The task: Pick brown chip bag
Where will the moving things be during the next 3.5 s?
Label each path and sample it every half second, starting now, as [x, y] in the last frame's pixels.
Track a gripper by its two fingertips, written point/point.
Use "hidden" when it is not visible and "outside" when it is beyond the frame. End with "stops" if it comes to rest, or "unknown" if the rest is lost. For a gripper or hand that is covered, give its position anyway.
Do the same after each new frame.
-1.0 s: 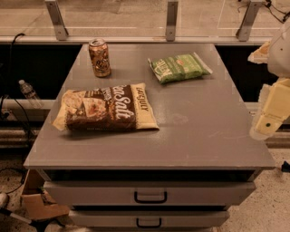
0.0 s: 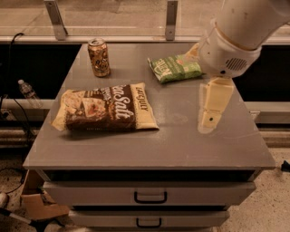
brown chip bag: [106, 109] [106, 109] [106, 109] [106, 109] [106, 109] [106, 109] [106, 108] [106, 97]
robot gripper: [205, 130]/[180, 61] [166, 134]/[139, 72] [134, 135]/[102, 81] [115, 127]/[82, 71] [109, 125]/[79, 75] [107, 125]/[85, 86] [105, 122]/[92, 97] [104, 103]/[94, 86]

